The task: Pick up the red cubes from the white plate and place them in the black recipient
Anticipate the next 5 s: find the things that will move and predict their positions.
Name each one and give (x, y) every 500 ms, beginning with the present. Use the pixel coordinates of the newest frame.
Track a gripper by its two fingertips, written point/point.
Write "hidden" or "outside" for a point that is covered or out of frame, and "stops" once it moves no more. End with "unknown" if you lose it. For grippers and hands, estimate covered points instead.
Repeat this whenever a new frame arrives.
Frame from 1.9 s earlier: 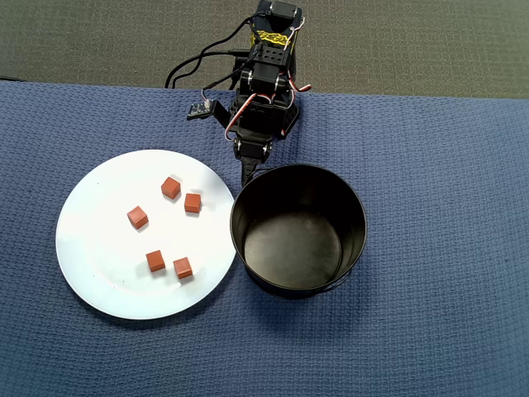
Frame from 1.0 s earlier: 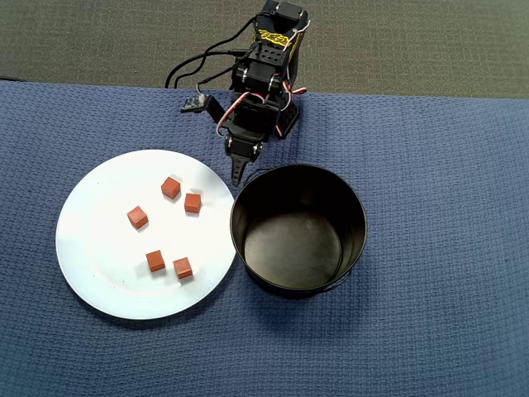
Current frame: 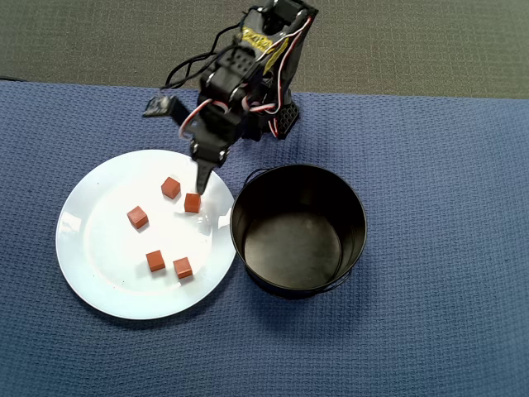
red cube: (193, 203) (193, 203) (193, 203) (182, 193) (230, 199) (309, 236) (318, 250) stops
red cube: (170, 188) (170, 188) (170, 188) (170, 188) (170, 188) (170, 188) (170, 188) (170, 188) (170, 188) (173, 186) (164, 178)
gripper: (206, 177)/(202, 188) (195, 191)/(192, 207) (188, 200)/(187, 211) (182, 192)/(181, 194) (205, 193)/(204, 195) (262, 201)/(267, 226) (166, 174)/(155, 189) (165, 172)/(152, 185) (176, 184)/(165, 198) (177, 185)/(173, 192) (168, 179)/(166, 181)

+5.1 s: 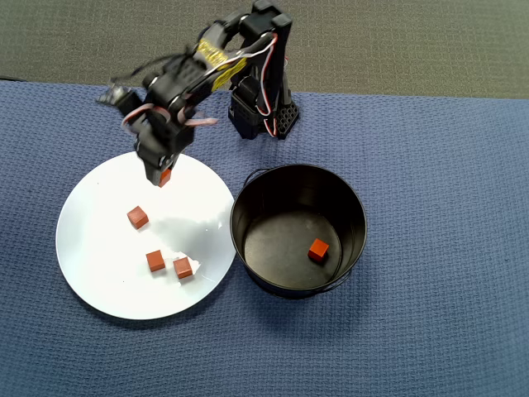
red cube: (318, 250) (318, 250) (320, 248) (320, 247) (320, 247) (320, 247) (320, 247) (322, 245) (328, 239) (331, 234) (331, 234)
red cube: (161, 176) (255, 214) (312, 260) (323, 269) stops
red cube: (137, 218) (137, 218) (137, 218) (137, 218) (137, 218) (137, 218) (131, 210) (205, 215) (309, 256) stops
gripper: (165, 176)/(164, 178) (255, 208)/(254, 212) (182, 195)/(174, 208) (149, 199)/(136, 208) (140, 209)/(126, 218) (145, 217)/(132, 228) (141, 213)/(139, 215) (201, 208)/(200, 210) (234, 214)/(228, 235) (173, 232)/(162, 261) (186, 251)/(186, 281)

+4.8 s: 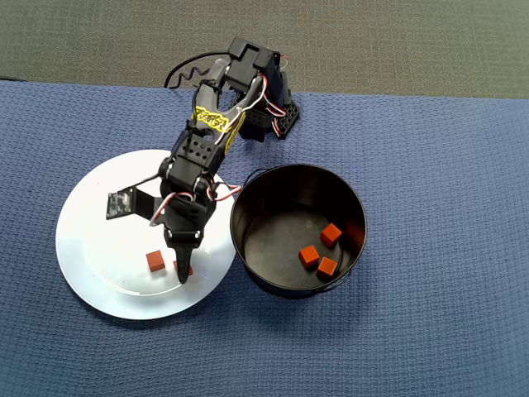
red cube: (183, 267) (183, 267) (183, 268) (177, 245) (249, 237) (295, 231) (290, 221) stops
red cube: (155, 261) (155, 261) (155, 261) (155, 261) (155, 261) (155, 261) (155, 261) (155, 261) (155, 261) (155, 258) (144, 242)
gripper: (183, 243)/(182, 274) (186, 260)/(186, 285) (184, 264)/(185, 284) (178, 258)/(178, 260) (251, 212)/(252, 214) (205, 216)/(204, 243) (163, 244)/(162, 264) (160, 252)/(163, 271) (154, 253)/(159, 270) (149, 255)/(151, 262) (145, 254)/(145, 256)

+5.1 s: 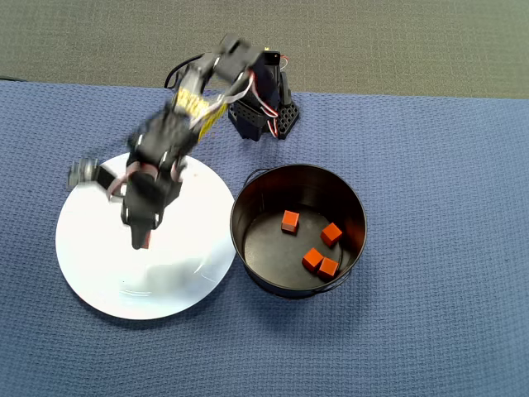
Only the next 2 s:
red cube: (141, 238) (250, 211) (314, 234) (317, 235) (320, 236)
gripper: (140, 243)/(139, 246) (236, 213)/(236, 214) (229, 205)/(232, 218) (195, 186)/(194, 187) (236, 195)/(236, 195)

